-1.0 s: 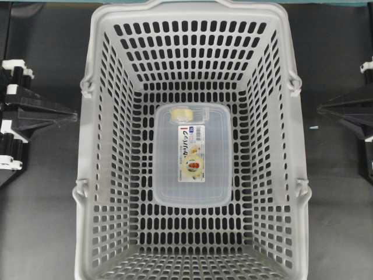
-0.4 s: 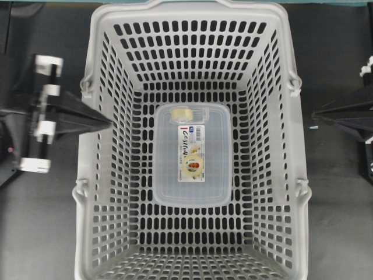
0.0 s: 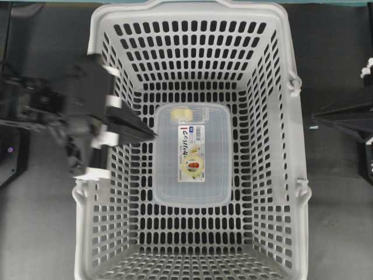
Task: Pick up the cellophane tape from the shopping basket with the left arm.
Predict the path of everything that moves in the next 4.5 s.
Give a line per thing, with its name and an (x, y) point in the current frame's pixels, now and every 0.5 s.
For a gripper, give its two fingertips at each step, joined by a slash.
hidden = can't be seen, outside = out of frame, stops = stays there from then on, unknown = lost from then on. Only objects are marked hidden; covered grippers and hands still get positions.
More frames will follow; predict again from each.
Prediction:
robot's left gripper: (154, 133)/(153, 138) (184, 133)/(182, 161) (197, 137)/(196, 179) (195, 144)/(194, 184) (196, 148)/(195, 183) (199, 147)/(199, 173) (194, 129)/(194, 159) stops
robot's right gripper: (327, 125)/(327, 117) (329, 145)/(325, 97) (330, 145)/(327, 95) (334, 143)/(331, 93) stops

